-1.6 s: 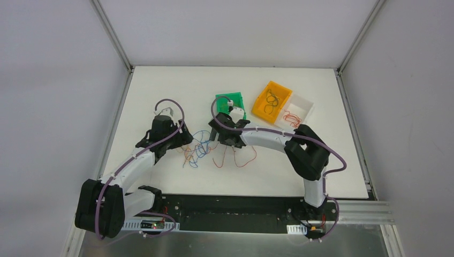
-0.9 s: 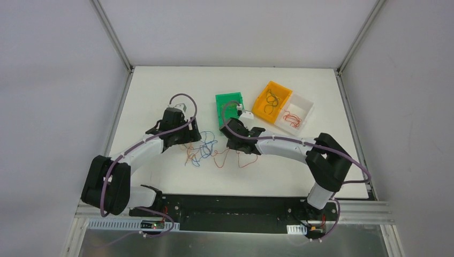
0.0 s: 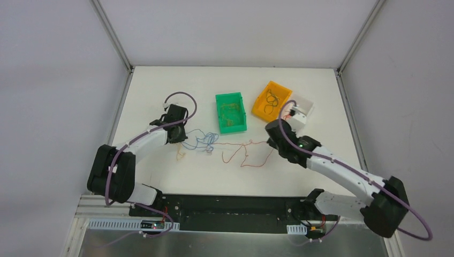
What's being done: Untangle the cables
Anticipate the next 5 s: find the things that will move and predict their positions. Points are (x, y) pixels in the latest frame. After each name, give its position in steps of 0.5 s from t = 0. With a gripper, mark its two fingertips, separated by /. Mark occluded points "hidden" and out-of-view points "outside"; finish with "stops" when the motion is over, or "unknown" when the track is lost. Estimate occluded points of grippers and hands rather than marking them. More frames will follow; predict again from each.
long red cable: (246, 151) (253, 154) (258, 155) (258, 155) (259, 156) (261, 156) (264, 152) (275, 144) (280, 127) (287, 116) (294, 111)
robot's left gripper: (180, 139)/(181, 139) (171, 137)/(171, 137) (177, 135)/(177, 135) (179, 135)/(180, 135) (180, 135)/(181, 135) (180, 135)/(180, 135) (180, 135)/(180, 135) stops
robot's right gripper: (272, 137)/(272, 137) (287, 146)/(289, 147) (259, 154)/(278, 160) (256, 151)/(274, 158) (250, 141)/(266, 154) (248, 140)/(262, 153) (263, 147)/(263, 147) (276, 136)/(276, 136) (280, 116)/(280, 116) (295, 102)/(295, 102) (305, 87)/(305, 87)

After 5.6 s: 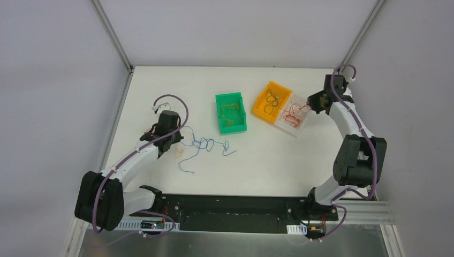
blue cable: (203, 147) (203, 147) (203, 147) (203, 147) (203, 147) (206, 148) (222, 154) (235, 159) (234, 162) stops
yellow cable: (179, 149) (179, 149) (179, 149) (180, 149) (181, 149) (186, 149) (211, 149) (216, 146) (219, 142) stops
robot's left gripper: (176, 135)/(176, 134) (176, 135)/(176, 135) (177, 135)/(177, 135) (177, 135)/(177, 135) (178, 135)/(178, 135) (184, 136)/(184, 136) (217, 143)/(217, 143) (208, 137)/(224, 141) (188, 140)/(206, 143) (197, 141)/(212, 146) (206, 146)/(219, 152)
robot's right gripper: (309, 103)/(309, 103) (302, 111)/(302, 111) (300, 110)/(301, 111) (298, 101)/(309, 112) (302, 96)/(316, 111) (280, 118)/(293, 128) (265, 134)/(278, 141) (266, 138)/(280, 143) (257, 148)/(275, 151) (248, 151)/(267, 152) (239, 156)/(254, 154)

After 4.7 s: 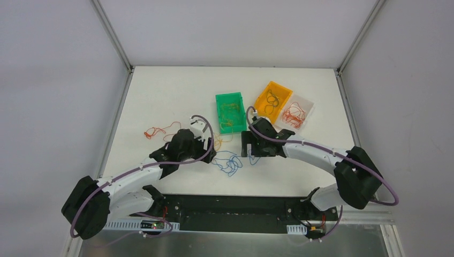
blue cable: (233, 162) (233, 164) (235, 161) (260, 152) (272, 133) (269, 123) (268, 129) (269, 139) (270, 149) (263, 153) (258, 158)
yellow cable: (219, 142) (218, 143) (214, 144) (200, 137) (196, 135) (210, 125) (224, 115) (226, 115) stops
robot's left gripper: (202, 146)/(216, 152) (207, 146)/(220, 151) (210, 148)/(210, 148) (189, 138)/(189, 138) (182, 136)/(182, 136) (197, 126)/(197, 126) (229, 103)/(229, 103) (231, 106)/(231, 106) (227, 105)/(239, 107) (212, 111)/(228, 116) (211, 138)/(225, 143)
robot's right gripper: (242, 154)/(261, 154) (246, 155)/(247, 155) (258, 146)/(258, 146) (291, 133)/(291, 133) (295, 95)/(295, 95) (287, 82)/(287, 82) (286, 108)/(286, 108) (288, 133)/(288, 133) (281, 149)/(281, 149) (258, 155)/(258, 155) (247, 143)/(265, 143)

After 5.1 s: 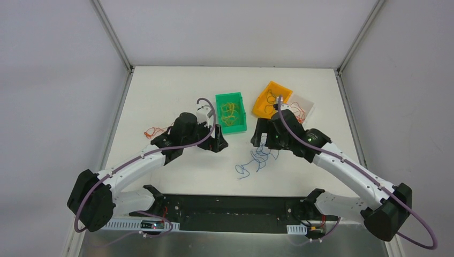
blue cable: (257, 159) (258, 157) (259, 155) (258, 156) (256, 156) (258, 145) (262, 125) (266, 106) (270, 96) (273, 100) (274, 101)
robot's left gripper: (213, 138)/(228, 143) (224, 150)/(237, 156) (234, 171)/(245, 174) (245, 169)/(247, 169) (243, 161)/(244, 161) (227, 146)/(232, 146) (195, 141)/(200, 141) (178, 140)/(184, 140) (170, 139)/(178, 138) (170, 140)/(179, 138) (162, 138)/(178, 134)
robot's right gripper: (252, 140)/(272, 142) (265, 139)/(283, 146) (255, 139)/(271, 146) (254, 157)/(270, 161) (254, 160)/(268, 159) (261, 156)/(261, 156) (256, 114)/(256, 114) (269, 99)/(269, 99) (280, 96)/(280, 96) (274, 103)/(276, 104) (272, 89)/(282, 93)

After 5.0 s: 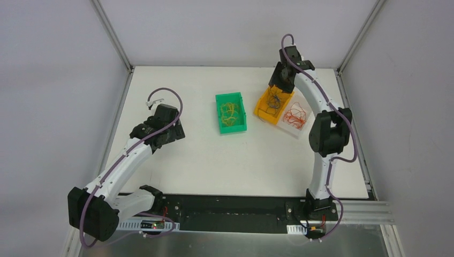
orange-red cable: hidden (162, 131) (162, 131) (162, 132) (185, 123) (217, 124) (267, 122) (292, 109) (305, 100) (300, 111) (297, 114)
robot's left gripper: (161, 138)/(178, 133) (151, 139)/(170, 130) (153, 140)/(165, 124) (160, 127)/(161, 127) (180, 112)/(180, 112) (215, 109)/(215, 109) (270, 109)/(270, 109) (299, 103)/(299, 104) (308, 90)/(308, 90) (294, 109)/(294, 110) (291, 118)/(294, 120)
robot's right gripper: (272, 87)/(283, 91) (261, 105)/(279, 111) (255, 111)/(274, 117) (256, 112)/(274, 118) (265, 113)/(282, 121) (280, 127)/(297, 136) (301, 123)/(318, 135) (316, 123)/(331, 137) stops

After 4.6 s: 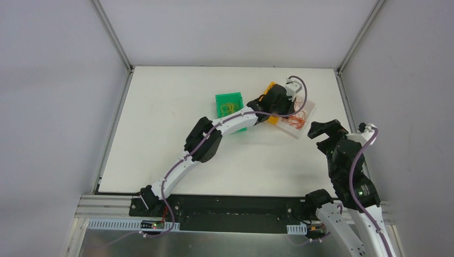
robot's left gripper: (294, 111)/(295, 112) (289, 116)/(295, 122) (279, 110)/(295, 123) (211, 115)/(232, 125) (177, 134)/(200, 135) (168, 139)/(190, 136) (146, 133)/(167, 124) (148, 133)/(168, 129) (145, 134)/(164, 127) (151, 131)/(171, 127) (150, 130)/(170, 127)
robot's right gripper: (314, 122)/(330, 136) (313, 122)/(329, 136) (314, 121)/(331, 135) (295, 126)/(313, 135) (292, 128)/(310, 134) (289, 131)/(308, 136) (299, 127)/(317, 135) (295, 125)/(313, 132) stops

